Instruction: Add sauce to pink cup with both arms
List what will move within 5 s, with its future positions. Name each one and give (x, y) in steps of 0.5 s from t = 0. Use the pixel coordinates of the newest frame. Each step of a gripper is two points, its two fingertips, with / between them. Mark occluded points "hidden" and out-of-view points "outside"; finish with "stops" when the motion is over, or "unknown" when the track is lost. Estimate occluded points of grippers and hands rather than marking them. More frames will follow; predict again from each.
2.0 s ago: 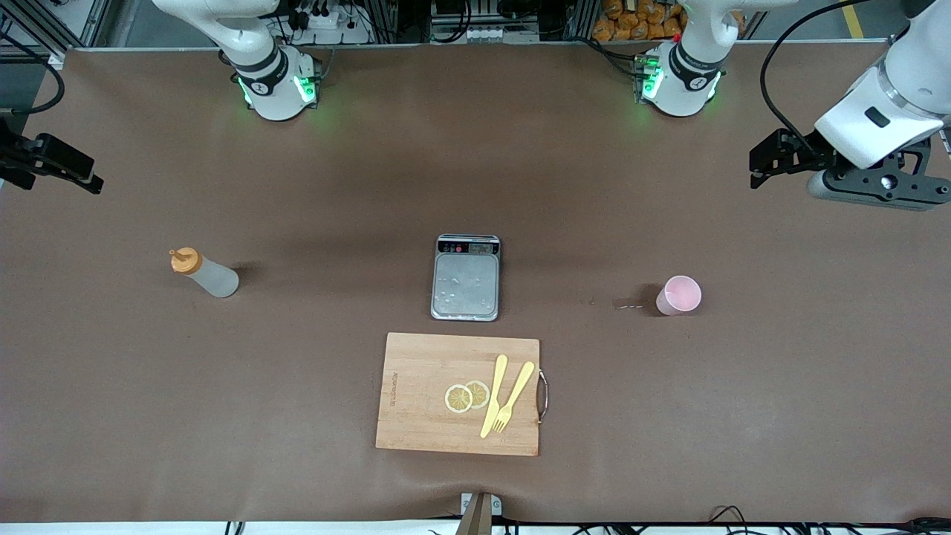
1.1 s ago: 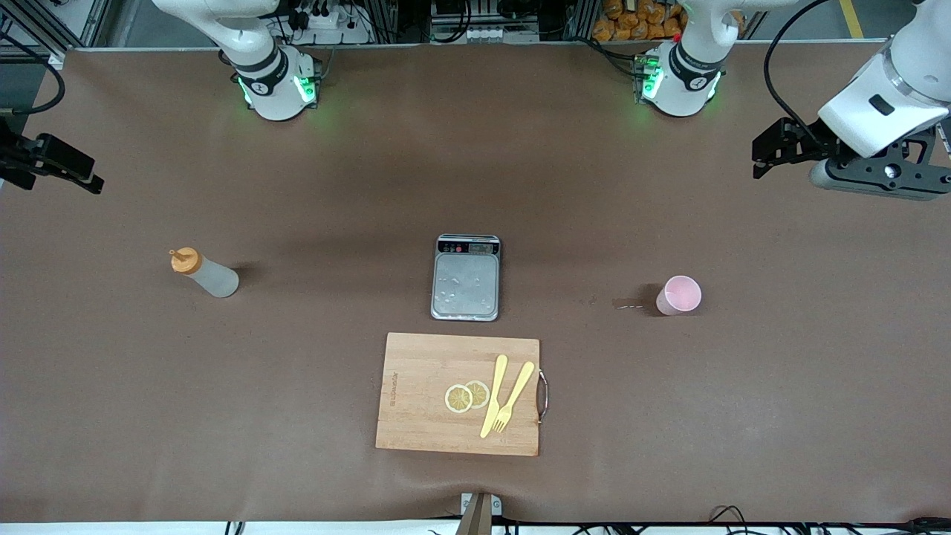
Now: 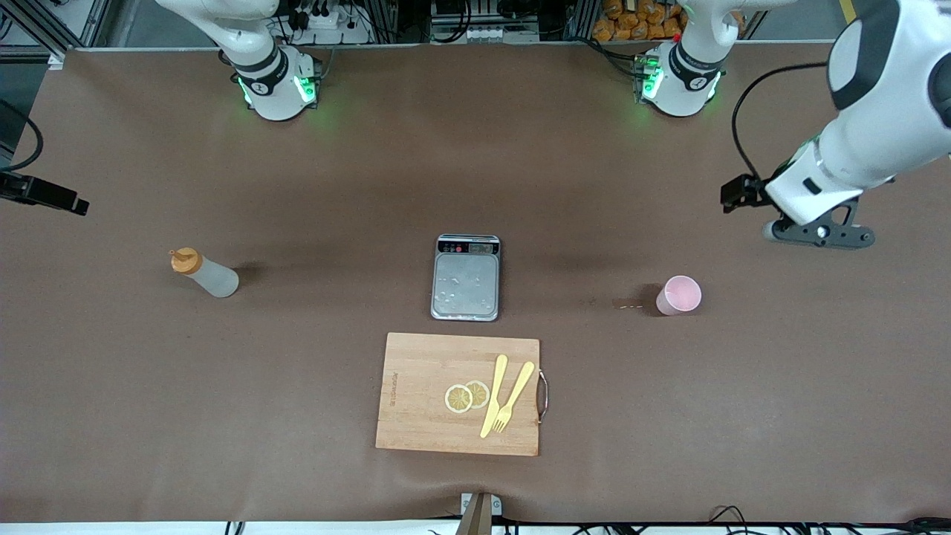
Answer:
pink cup: (679, 296) (679, 296) (679, 296) (679, 296) (679, 296) (679, 298) (679, 301) (662, 296) (601, 276) (526, 264) (482, 268)
robot's left gripper: (729, 207)/(783, 213) (713, 241)/(762, 245) (697, 269)/(742, 272) (688, 288)/(729, 289) (681, 294)/(721, 296) (678, 295)/(711, 297) (691, 299)/(694, 299) (684, 302)/(686, 303) (615, 273)/(617, 273) (537, 258)/(539, 258) (488, 265)/(489, 265)
robot's right gripper: (30, 198)/(85, 208) (15, 194)/(66, 208) (28, 187)/(62, 207) (62, 187)/(83, 217) (92, 202)/(102, 237) (122, 224)/(121, 264) (153, 237)/(152, 275) (175, 245)/(173, 283) (191, 252)/(190, 290) (207, 255)/(207, 293) (213, 261)/(214, 287)

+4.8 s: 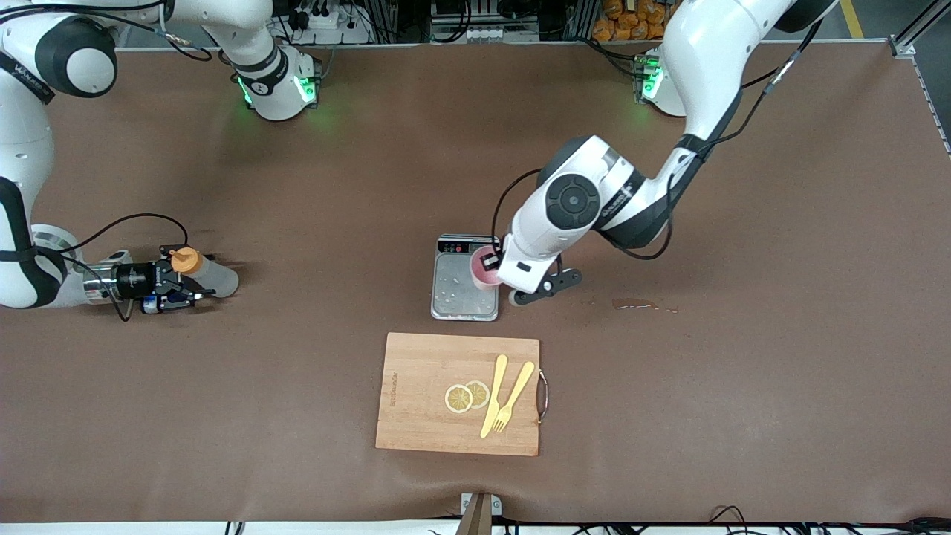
pink cup: (487, 266) (471, 273) (463, 276) stops
squeeze bottle with orange cap: (207, 273) (206, 274) (204, 279) (201, 286) (199, 292) (213, 298) (243, 304) (287, 305) (326, 295) (364, 284) (391, 276)
robot's left gripper: (500, 263)/(502, 263) (479, 271)/(480, 270) (476, 271)/(477, 271) (469, 274)/(482, 269) (458, 284)/(497, 270) (475, 285)/(515, 268) (525, 283)/(569, 267) (604, 269)/(653, 264) (639, 246)/(689, 248) (654, 227)/(704, 232) (674, 226)/(725, 234)
robot's right gripper: (212, 258)/(213, 290) (213, 264)/(213, 284) (210, 269)/(210, 289) (213, 276)/(213, 295) (205, 282)/(207, 302) (218, 287)/(224, 308) (245, 291)/(250, 312) (285, 291)/(289, 312) (323, 280)/(326, 300) (350, 272)/(351, 292) (381, 262)/(379, 282)

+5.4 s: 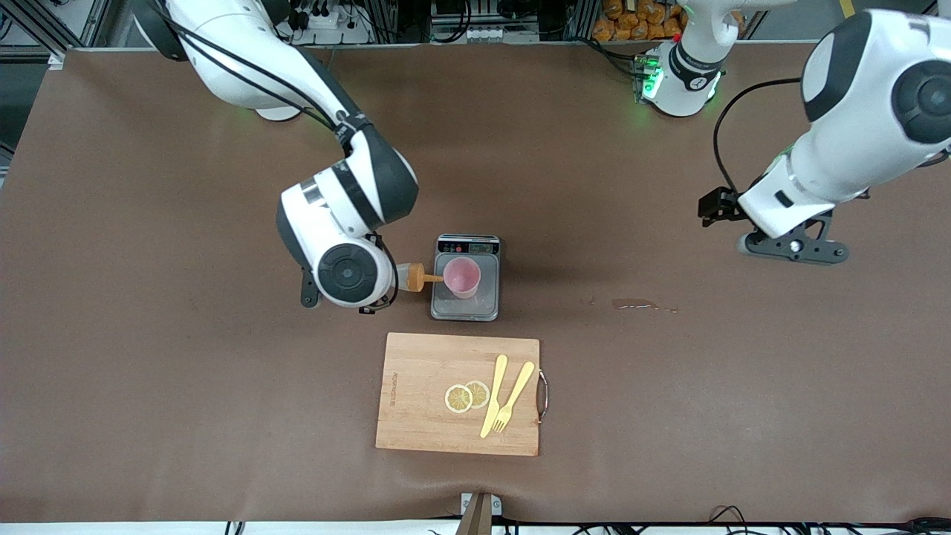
squeeze bottle with orange cap: (391, 276) (389, 276) (389, 276) (391, 275) (392, 274) (381, 279) (344, 291) (293, 300) (249, 296) (210, 289) (187, 283)
robot's left gripper: (705, 223)/(760, 230) (728, 200)/(786, 207) (763, 183)/(823, 191) (778, 164)/(842, 172) (793, 160)/(857, 165) (772, 157)/(836, 164) (774, 158)/(838, 164) (770, 163)/(833, 170) (767, 171)/(830, 178) stops
robot's right gripper: (375, 264)/(373, 284) (374, 265)/(373, 285) (364, 269)/(363, 288) (369, 268)/(368, 286) (370, 267)/(369, 285) (363, 271)/(362, 289) (333, 281)/(332, 300) (293, 284)/(293, 303) (225, 283)/(228, 302) (196, 276)/(201, 294) (194, 273)/(196, 290)

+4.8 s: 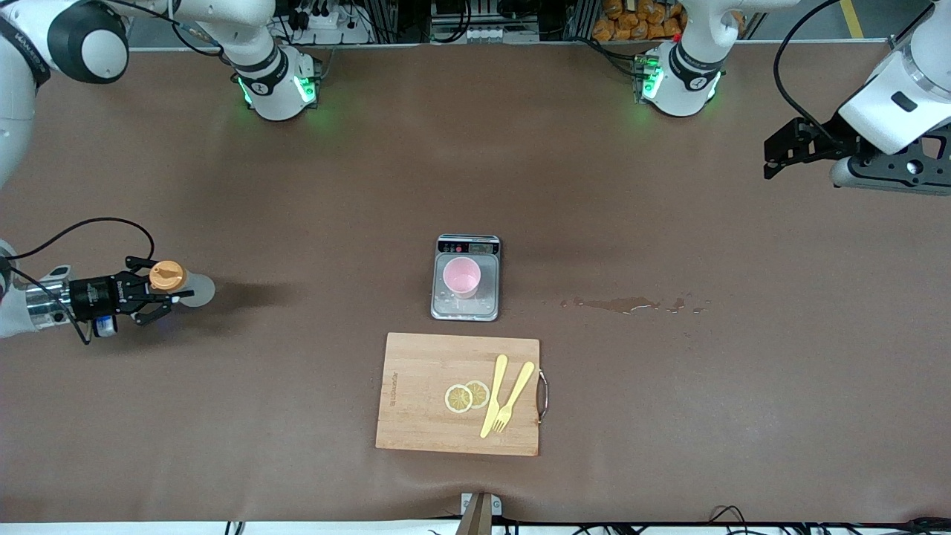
robot's right gripper: (190, 274)/(193, 291) (204, 271)/(206, 286) (204, 269)/(206, 284) (192, 262)/(196, 300) (160, 262)/(164, 302) (113, 243)/(117, 284) (91, 231)/(102, 271) (106, 205)/(137, 242) (102, 179)/(151, 206) (40, 150)/(90, 170) (67, 148)/(119, 162)

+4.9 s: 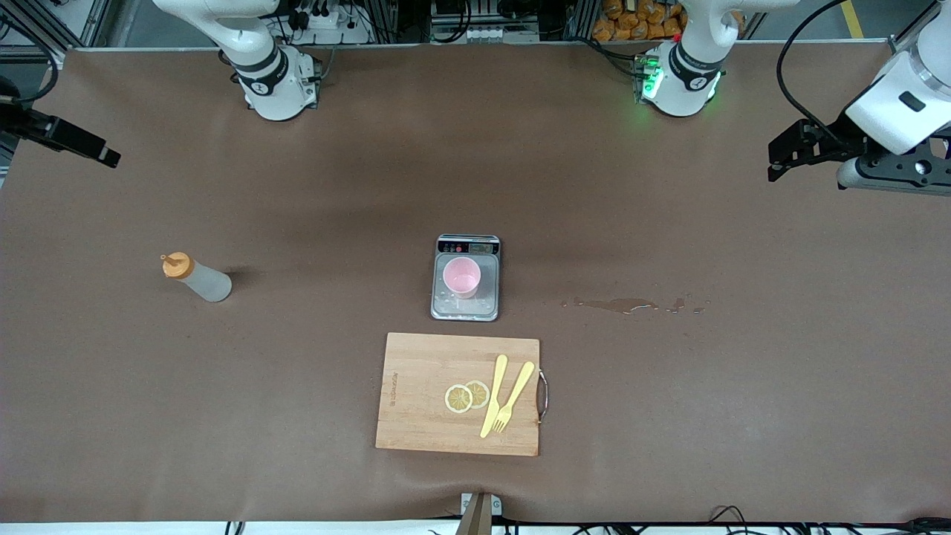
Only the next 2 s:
robot's right gripper: (66, 147)/(116, 161) (48, 163)/(101, 179) (34, 180)/(93, 191) stops

